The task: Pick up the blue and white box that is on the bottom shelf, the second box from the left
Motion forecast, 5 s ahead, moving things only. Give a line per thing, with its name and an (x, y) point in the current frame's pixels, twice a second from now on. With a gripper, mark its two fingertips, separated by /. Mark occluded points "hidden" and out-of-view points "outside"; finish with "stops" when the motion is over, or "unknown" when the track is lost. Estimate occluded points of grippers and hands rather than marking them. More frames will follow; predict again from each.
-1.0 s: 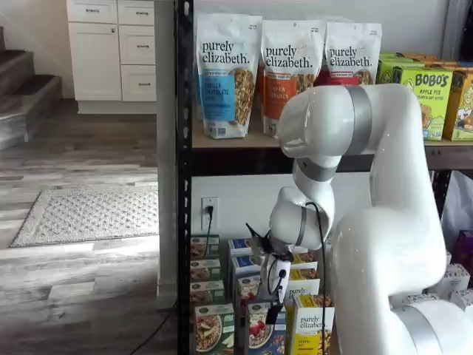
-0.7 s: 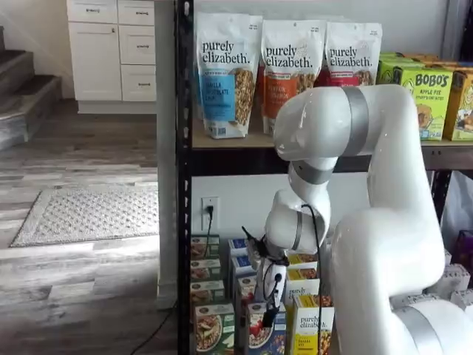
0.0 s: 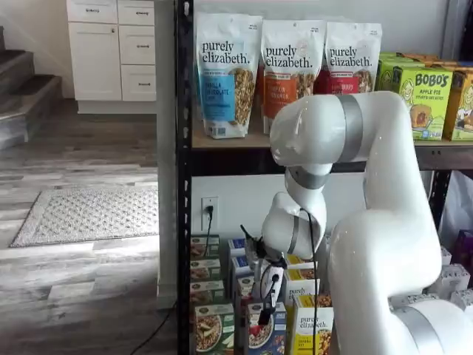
blue and white oatmeal box: (265, 336) (265, 336) (265, 336) (265, 336) (265, 336) (265, 336) (266, 337) (266, 338) (267, 339) (269, 342) (273, 351)
gripper: (262, 325)/(260, 309) (266, 324)/(263, 308) (267, 324)/(264, 309) (268, 326)/(264, 311) (268, 328)/(265, 313) (269, 331)/(265, 315) (267, 330)/(265, 319) (266, 330)/(265, 321) (266, 331)/(265, 322) (267, 334)/(266, 325) (271, 342)/(270, 334)

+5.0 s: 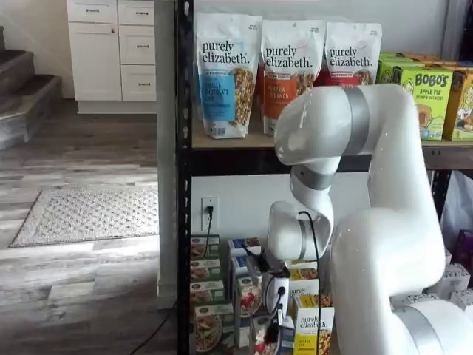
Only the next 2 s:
blue and white oatmeal box: (273, 351) (280, 354) (289, 354) (290, 345) (289, 334)
gripper: (271, 342)/(270, 334) (279, 352)/(277, 342) (288, 350)/(285, 341) (288, 337)/(286, 328) (288, 325)/(286, 317)

